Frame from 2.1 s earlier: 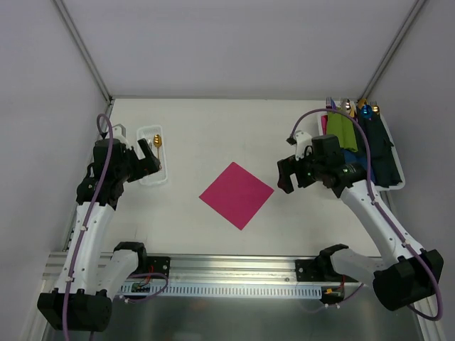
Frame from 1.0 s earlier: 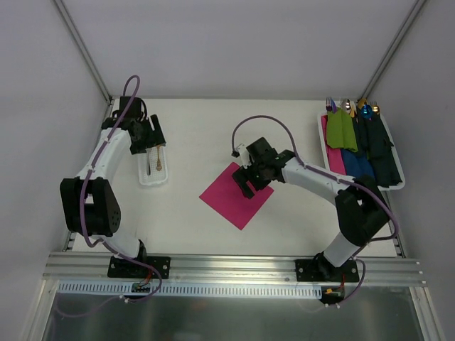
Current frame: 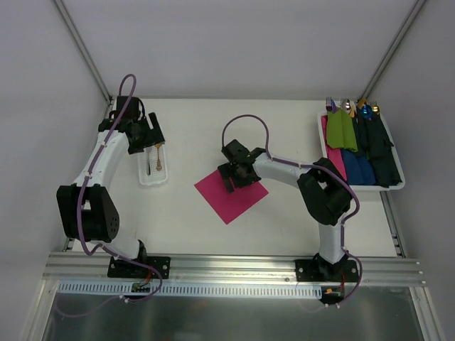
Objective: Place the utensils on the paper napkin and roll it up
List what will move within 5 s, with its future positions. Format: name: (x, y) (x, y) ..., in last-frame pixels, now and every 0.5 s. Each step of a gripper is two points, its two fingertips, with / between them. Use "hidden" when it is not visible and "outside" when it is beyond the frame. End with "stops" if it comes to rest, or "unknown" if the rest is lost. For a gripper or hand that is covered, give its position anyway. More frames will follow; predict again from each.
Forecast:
gold spoon: (158, 152) (158, 152) (158, 152) (158, 152) (158, 152) (158, 152) (158, 152) (155, 136) (224, 176) (233, 183) (238, 179)
robot's left gripper: (144, 149)/(163, 142) (146, 145)/(162, 140) (155, 152)/(159, 151) (155, 153)/(158, 153) (153, 153)/(156, 152) (156, 152)/(160, 151) (159, 153)/(159, 153) (155, 135)/(156, 135) (224, 174)/(225, 174) (235, 183)/(235, 183) (238, 179)/(239, 179)
robot's right gripper: (231, 191)/(248, 184) (226, 176)/(246, 165) (238, 186)/(255, 172) (240, 190)/(256, 176) (240, 190)/(256, 177) (240, 191)/(256, 178) (242, 190)/(258, 177) (254, 180)/(271, 170) (277, 169)/(295, 165) (280, 167)/(298, 164) (280, 167)/(298, 164)

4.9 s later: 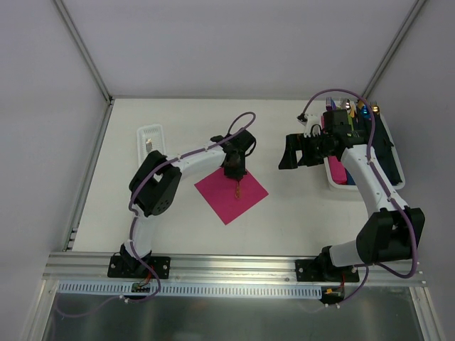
silver fork: (149, 156) (149, 156) (149, 156) (149, 156) (149, 156) (149, 156) (149, 156) (150, 156) (163, 153) (193, 147) (219, 167)
robot's left gripper: (239, 179)/(239, 179) (236, 178)/(237, 178) (236, 180)/(237, 180) (235, 179)/(240, 179) (200, 132)/(209, 130) (143, 148)/(149, 146) (144, 150)/(150, 148) (147, 156)/(152, 155) (151, 156)/(152, 156) (181, 134)/(182, 134) (228, 175)/(229, 175)
robot's right gripper: (280, 167)/(298, 164) (279, 167)/(297, 165) (279, 167)/(297, 165) (279, 167)/(297, 165) (279, 167)/(296, 165) (278, 168)/(295, 166) (278, 170)/(295, 168) (278, 170)/(294, 168) (277, 170)/(293, 168) (276, 180)/(291, 179) (276, 181)/(291, 180)

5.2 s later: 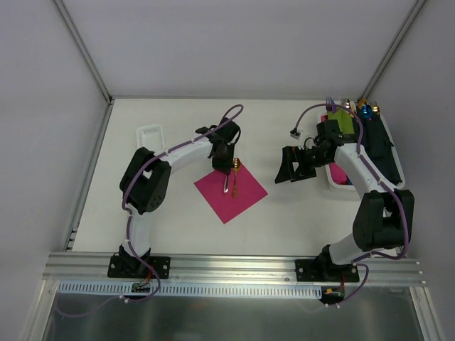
robot's left gripper: (229, 173)/(230, 173) (231, 171)/(232, 171) (229, 174)/(229, 174) (228, 173)/(229, 173) (230, 172)/(230, 172) (231, 173)/(232, 173) (231, 174)/(233, 174) (231, 175)/(233, 175) (229, 166)/(237, 167) (197, 156)/(206, 154) (185, 159)/(194, 156)
robot's right gripper: (276, 181)/(291, 180) (276, 181)/(291, 180) (276, 181)/(291, 180) (276, 181)/(291, 180) (276, 182)/(291, 181) (276, 182)/(290, 181) (276, 182)/(290, 180) (276, 182)/(290, 181) (276, 182)/(290, 181) (252, 203)/(257, 196) (226, 222)/(228, 214)

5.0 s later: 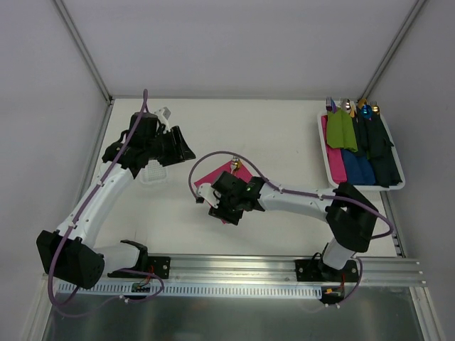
gold spoon: (235, 178) (235, 178) (234, 179) (234, 182) (233, 188) hidden hidden hidden hidden hidden hidden
silver fork: (230, 178) (230, 178) (230, 179) (230, 180) hidden hidden hidden hidden (228, 188) stops
robot's left gripper: (185, 158)/(195, 156) (183, 161)/(193, 158) (181, 160)/(191, 157) (179, 161)/(190, 157) (176, 161)/(192, 156) (173, 167)/(194, 161) (179, 179)/(196, 174) (192, 185)/(199, 183) (206, 196)/(209, 195) (214, 198)/(215, 198) (215, 200)/(216, 199)
robot's right gripper: (227, 221)/(229, 213) (223, 225)/(224, 218) (223, 224)/(223, 222) (223, 227)/(223, 227) (223, 214)/(223, 214) (226, 201)/(226, 201) (229, 193)/(229, 193) (231, 190)/(231, 190) stops

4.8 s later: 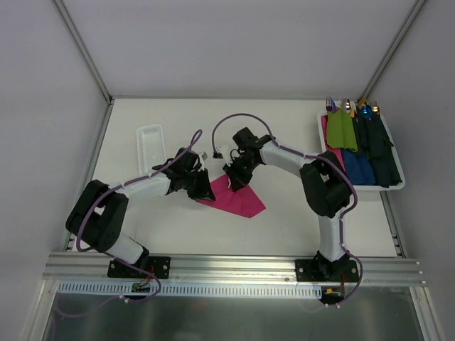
robot's left gripper: (214, 199)/(216, 199) (216, 199)/(217, 199) (215, 202)/(216, 202) (217, 202)/(217, 201) (222, 201)/(222, 201) (223, 200)/(224, 200) (223, 200)/(224, 200) (223, 200)/(224, 200) (223, 200)/(224, 200) (223, 200)/(224, 200) (218, 202)/(220, 200)
robot's right gripper: (234, 190)/(234, 190) (233, 188)/(233, 188) (231, 187)/(235, 181) (243, 188)/(245, 186) (236, 203)/(238, 203) (241, 202)/(242, 202) (247, 203)/(249, 203) (255, 204)/(255, 204) (255, 201)/(256, 201) (244, 200)/(245, 200) (245, 201)/(246, 201)

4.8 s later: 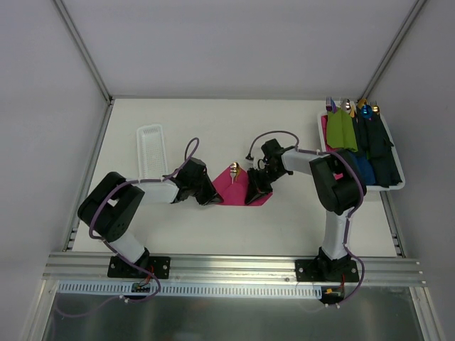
robot's left gripper: (222, 200)/(222, 200) (222, 204)/(225, 203) (229, 203)/(231, 202) (221, 206)/(222, 205) (210, 206)/(211, 205) (218, 201)/(219, 200) (212, 205)/(213, 204) (215, 198)/(217, 198) (238, 191)/(239, 191) stops

